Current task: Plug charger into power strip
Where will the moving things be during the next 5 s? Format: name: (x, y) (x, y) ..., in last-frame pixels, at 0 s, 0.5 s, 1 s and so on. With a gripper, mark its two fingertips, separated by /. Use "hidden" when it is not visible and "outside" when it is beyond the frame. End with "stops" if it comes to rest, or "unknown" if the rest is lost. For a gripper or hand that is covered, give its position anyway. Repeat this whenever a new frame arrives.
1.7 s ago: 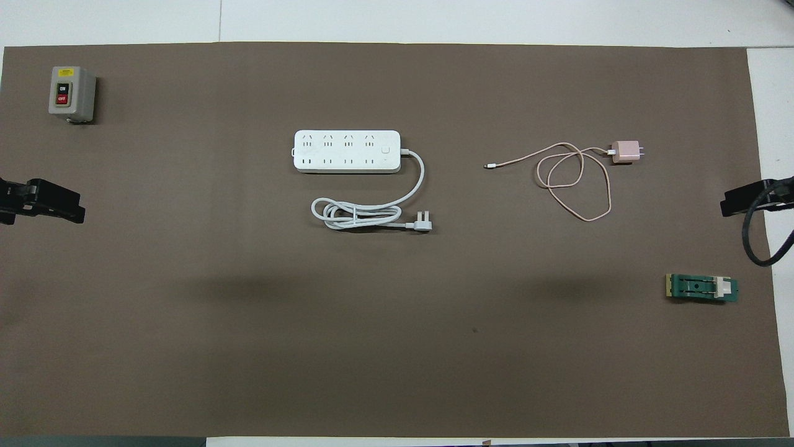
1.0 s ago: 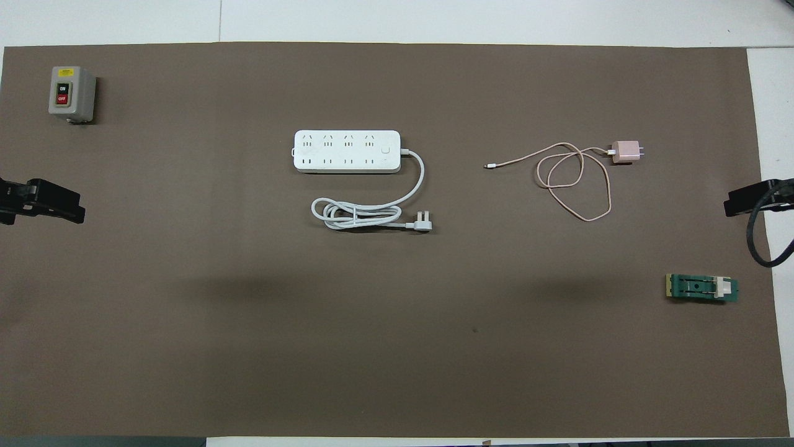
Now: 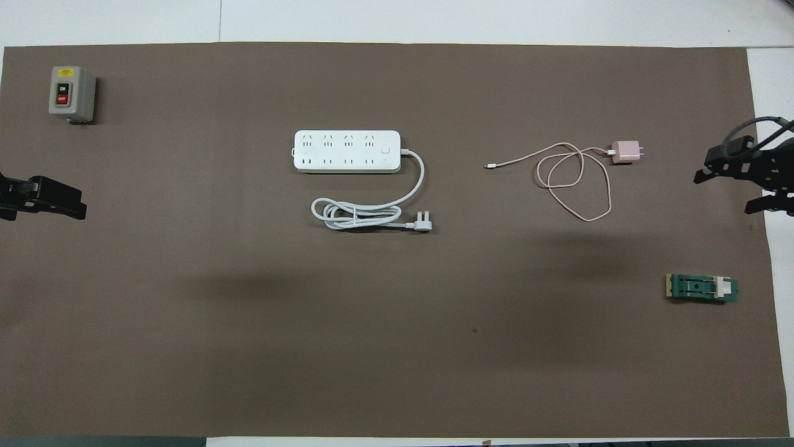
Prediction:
pink charger with cable: (627, 151) (627, 151) (627, 151) (627, 151) (627, 151) (627, 151) (627, 152) (619, 149) (577, 136) (482, 124) (399, 131)
robot's left gripper: (78, 210)/(12, 211) (116, 195)/(60, 198) (155, 168)/(116, 182) (186, 149)/(161, 165) (210, 138)/(197, 160) (217, 136)/(207, 157) (228, 140)/(221, 160) (245, 142)/(239, 159) (265, 145)/(260, 160) (293, 130)/(294, 147) (339, 122)/(345, 144)
robot's right gripper: (742, 205)/(695, 176) (698, 195)/(670, 153) (664, 188)/(646, 147) (655, 177)/(642, 136) (644, 168)/(635, 126) (637, 172)/(628, 132) (628, 164)/(624, 144) (622, 161)/(617, 141) (570, 139)/(566, 115) (485, 136)/(482, 112) (402, 147)/(400, 121)

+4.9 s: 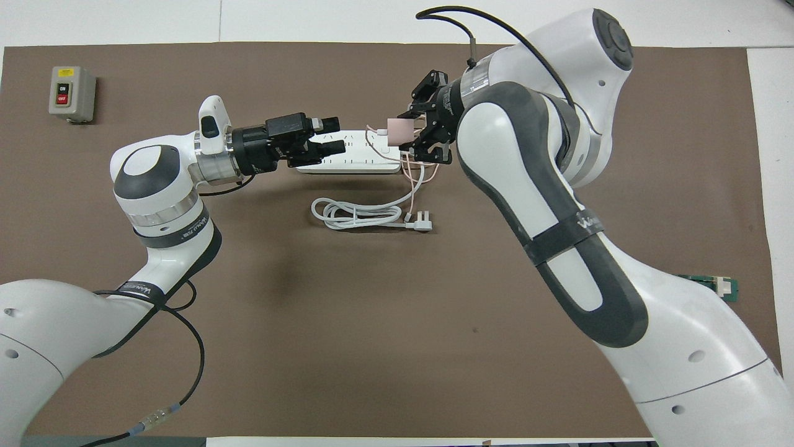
pink charger with cable: (401, 130) (390, 136) (380, 142) (371, 147) (371, 147) (368, 148) (361, 151) (353, 161) (327, 162) (324, 157) hidden
robot's left gripper: (332, 121)/(338, 141) (360, 128)/(363, 153) (366, 131)/(368, 156) (369, 138)/(369, 151) (374, 146)/(374, 150) (373, 146)/(372, 150) (365, 150)/(362, 151) (354, 166)/(348, 163) (331, 173)/(322, 164) (325, 166)/(320, 152) (308, 154)/(305, 140)
robot's right gripper: (410, 143)/(409, 117) (378, 160)/(376, 135) (374, 164)/(371, 138) (374, 163)/(372, 137) (376, 162)/(374, 136) (377, 163)/(376, 132) (406, 151)/(407, 99) (475, 133)/(467, 78) (558, 143)/(532, 92) (637, 141)/(591, 105) (723, 135)/(661, 122)

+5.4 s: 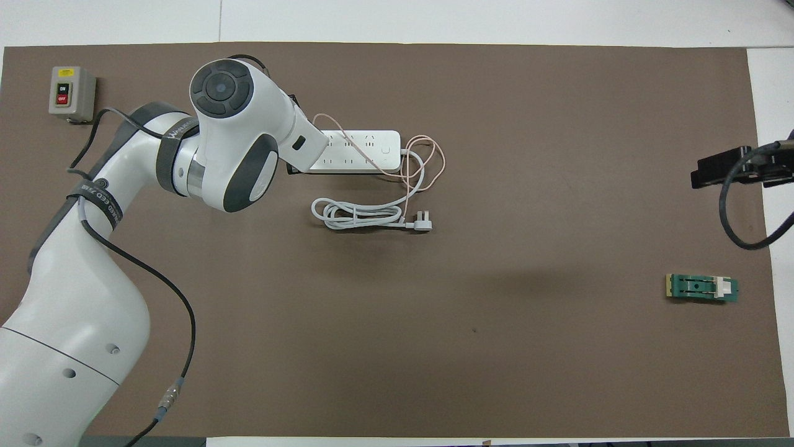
robot's right gripper: (763, 172)/(695, 172) (761, 205)/(694, 208) (767, 205)/(700, 207) stops

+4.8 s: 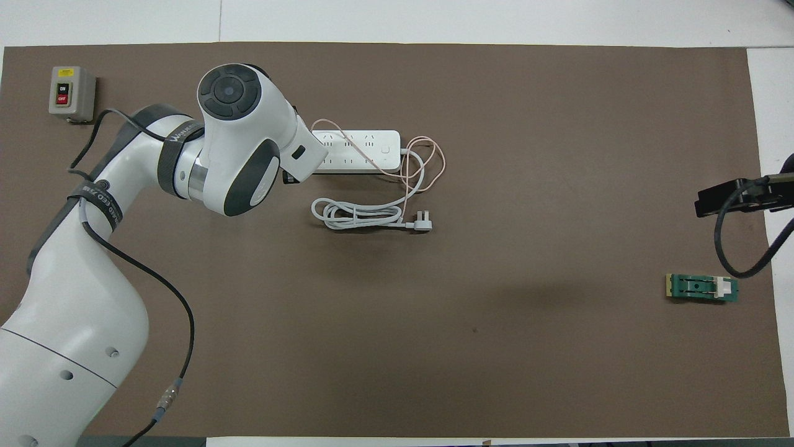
robot's left gripper: (302, 162)/(301, 147) (303, 166)/(302, 151) (303, 166)/(301, 151) (302, 166)/(300, 152) (303, 165)/(302, 152) (303, 166)/(303, 152) (304, 166)/(303, 152) (304, 166)/(303, 152) (307, 182)/(304, 154) (310, 183)/(303, 140) (284, 170)/(274, 126)

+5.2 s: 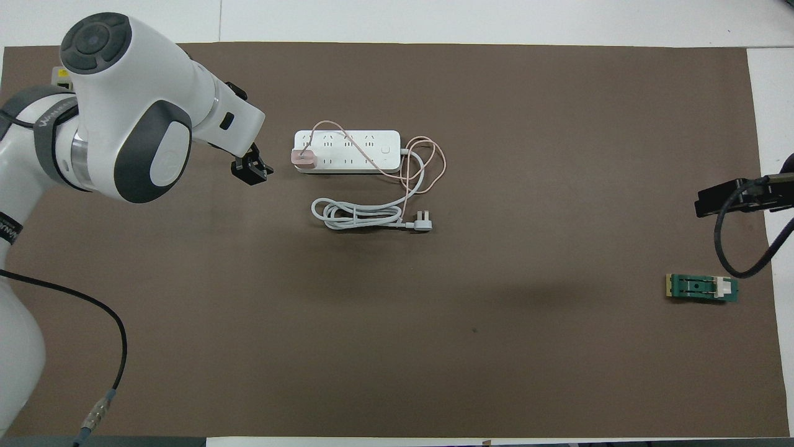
robot's left gripper: (268, 169)/(256, 123) (235, 183)/(221, 133) (195, 195)/(173, 144) (190, 202)/(156, 160) (176, 201)/(125, 177) (150, 196)/(88, 193) (145, 209)/(82, 207) (114, 207)/(49, 210) (102, 207)/(37, 212) (100, 208)/(33, 213) (78, 217)/(9, 224)

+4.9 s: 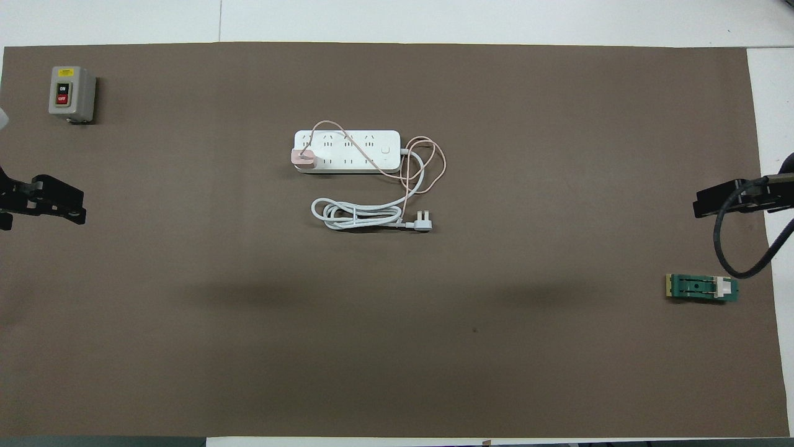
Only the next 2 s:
robot's left gripper: (80, 215)/(10, 221) (86, 231)/(19, 235) (87, 229)/(20, 232) (85, 224)/(19, 229) (74, 206)/(7, 212)

